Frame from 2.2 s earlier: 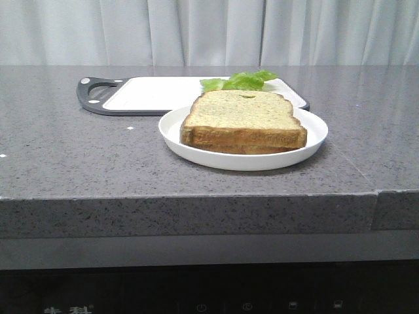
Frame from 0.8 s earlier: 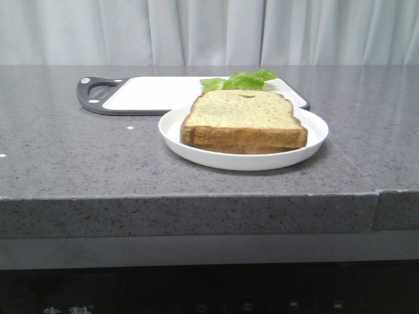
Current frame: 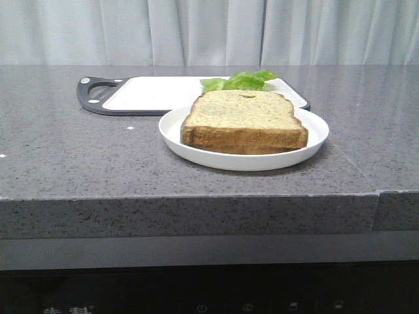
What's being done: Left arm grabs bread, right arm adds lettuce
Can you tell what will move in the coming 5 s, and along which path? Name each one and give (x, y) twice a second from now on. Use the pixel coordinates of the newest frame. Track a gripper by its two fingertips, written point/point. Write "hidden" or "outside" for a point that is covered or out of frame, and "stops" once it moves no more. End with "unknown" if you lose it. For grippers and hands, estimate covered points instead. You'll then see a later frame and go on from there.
slice of bread: (244, 118) (244, 118) (244, 118) (244, 118) (249, 118) (233, 105) (157, 41) (83, 24) (12, 20) (0, 20) (0, 21)
left gripper: outside outside (109, 77)/(182, 64) (181, 113)/(244, 109) (202, 112)/(223, 110) (192, 88)/(206, 85) outside outside outside outside outside
right gripper: outside outside outside outside outside outside outside outside (268, 52)/(297, 39) (263, 66)/(283, 59) (257, 83)/(265, 82)

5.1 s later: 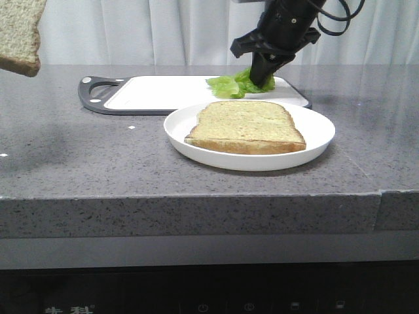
slice of bread: (0, 22) (0, 22) (0, 22) (0, 22) (0, 22) (0, 22) (72, 13) (206, 30) (245, 81) (252, 94) (249, 95)
green lettuce leaf: (240, 84) (246, 30) (247, 57) (244, 97) (244, 107) (244, 107) (244, 107) (244, 107) (243, 110) (242, 116) (242, 116)
left gripper: outside outside outside outside outside outside outside outside (198, 69)/(213, 57) (194, 62)/(211, 50) (168, 7)/(185, 0)
right gripper: (256, 86)/(263, 86) (265, 27)/(272, 27) (271, 52)/(280, 54) (264, 92)/(273, 96) (260, 86)/(274, 87) (273, 24)/(302, 17) outside outside outside outside outside

